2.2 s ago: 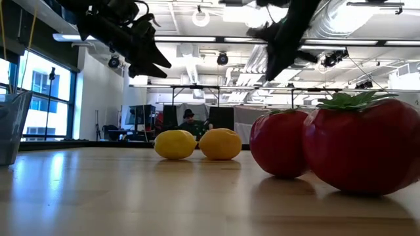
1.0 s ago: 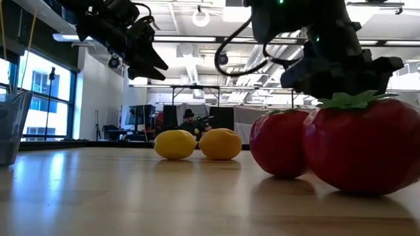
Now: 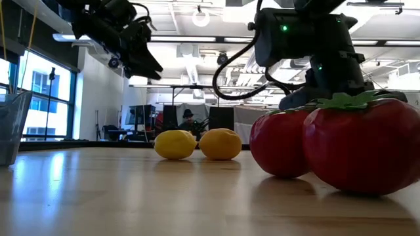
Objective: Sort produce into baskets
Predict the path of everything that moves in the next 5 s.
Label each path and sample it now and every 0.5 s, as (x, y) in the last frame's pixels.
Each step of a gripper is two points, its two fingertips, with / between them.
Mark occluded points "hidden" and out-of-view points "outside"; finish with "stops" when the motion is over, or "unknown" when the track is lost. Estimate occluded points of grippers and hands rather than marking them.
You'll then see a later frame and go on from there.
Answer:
robot's left gripper: (161, 78)/(162, 71) (153, 44)/(153, 39) outside outside outside outside outside outside outside outside outside
robot's right gripper: (362, 172)/(364, 172) (248, 83)/(249, 84) outside outside outside outside outside outside/(197, 8) (216, 34)/(222, 45) (220, 39)/(226, 49) (221, 40)/(227, 51)

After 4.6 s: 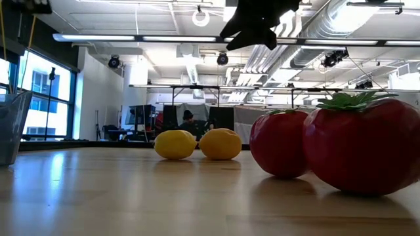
red toy tomato: (284, 144) (284, 144) (284, 144) (284, 144) (284, 144) (284, 144) (284, 144) (284, 144) (284, 144) (277, 144) (258, 142)
robot's left gripper: outside outside outside outside outside outside (154, 27)/(154, 27) (168, 54)/(168, 54) (169, 59)/(169, 59) (168, 58)/(168, 58) (165, 57)/(165, 57)
robot's right gripper: (220, 39)/(226, 49) (221, 40)/(227, 51) (223, 42)/(229, 53) (223, 41)/(229, 52) (223, 41)/(229, 52) (225, 43)/(228, 49) (230, 46)/(232, 48) (279, 39)/(288, 59) (304, 33)/(326, 77) (278, 85)/(308, 103) (263, 132)/(292, 138)

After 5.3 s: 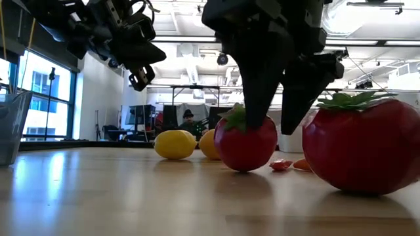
red toy tomato: (245, 140) (228, 140) (211, 140) (205, 140) (198, 140) (195, 140) (192, 141) (198, 139) (239, 125) (281, 111) hidden
robot's left gripper: (165, 57)/(165, 57) (165, 58)/(165, 58) (163, 61)/(163, 61) (162, 62)/(162, 62) (162, 62)/(162, 62) (161, 64)/(161, 64) (158, 68)/(158, 68) (158, 69)/(158, 69) (166, 75)/(166, 75) (167, 79)/(167, 79) (170, 86)/(170, 86)
robot's right gripper: (254, 128)/(285, 134) (215, 108)/(249, 121) (202, 117)/(234, 131) (204, 115)/(225, 130) (198, 108)/(223, 129) (184, 109)/(201, 121) (183, 130)/(193, 135) (176, 130)/(191, 139) (226, 79)/(236, 83) (276, 97)/(284, 94) (307, 126)/(316, 122)

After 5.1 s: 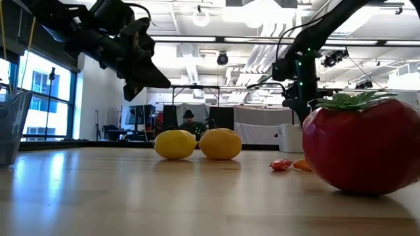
small red chili pepper: (281, 165) (281, 165) (281, 165) (281, 165) (281, 165) (281, 165) (281, 165) (268, 163) (222, 151) (188, 122) (163, 99)
robot's left gripper: (171, 86)/(171, 86) (171, 86)/(171, 86) (171, 86)/(171, 86) (166, 93)/(166, 93) (157, 89)/(157, 89) (154, 101)/(154, 101) (157, 102)/(157, 102) (153, 106)/(153, 106) (147, 106)/(147, 106) (132, 99)/(129, 91) (132, 91)/(128, 74)
robot's right gripper: (308, 128)/(317, 124) (311, 130)/(325, 125) (308, 129)/(322, 124) (285, 90)/(287, 90) (280, 73)/(280, 73) (340, 93)/(345, 102) (288, 147)/(270, 148) (289, 173)/(268, 172) (215, 146)/(215, 146) (177, 118)/(177, 118) (169, 105)/(169, 105)

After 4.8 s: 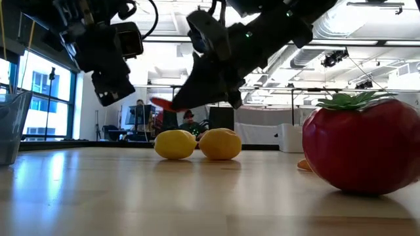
small red chili pepper: (167, 105) (157, 91) (154, 87) (150, 82) (146, 79) (143, 77) (138, 74) (106, 52) (62, 23) hidden hidden
robot's left gripper: (132, 91)/(128, 75) (142, 82)/(137, 65) (147, 79)/(144, 66) (145, 79)/(142, 66) (139, 75)/(133, 62) (136, 81)/(129, 67) (135, 77)/(132, 71) (115, 68)/(115, 68) outside outside outside
robot's right gripper: (173, 111)/(173, 111) (163, 97)/(163, 97) (160, 93)/(160, 94) (156, 87)/(157, 88) (155, 85)/(155, 86) (150, 76)/(150, 76) (146, 68)/(146, 68) (142, 54)/(149, 68) (194, 54)/(203, 73) (242, 81)/(254, 98) (290, 107)/(304, 117)

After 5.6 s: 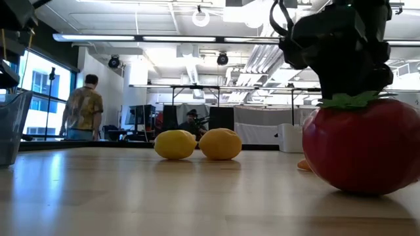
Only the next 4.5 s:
small orange chili pepper: (310, 165) (310, 165) (309, 165) (281, 166) (284, 168) (286, 168) (281, 167) (262, 140) (210, 39) hidden
robot's left gripper: outside outside outside outside (128, 5)/outside (132, 20)/outside (131, 22)/outside (128, 31)/(126, 4) (140, 10)/outside outside
robot's right gripper: (332, 129)/(344, 133) (335, 136)/(348, 140) (348, 177)/(355, 175) (244, 100)/(244, 100) (179, 36)/(179, 36) (296, 111)/(285, 116) (305, 172)/(286, 170) (295, 172)/(294, 172) (190, 26)/(190, 26) outside

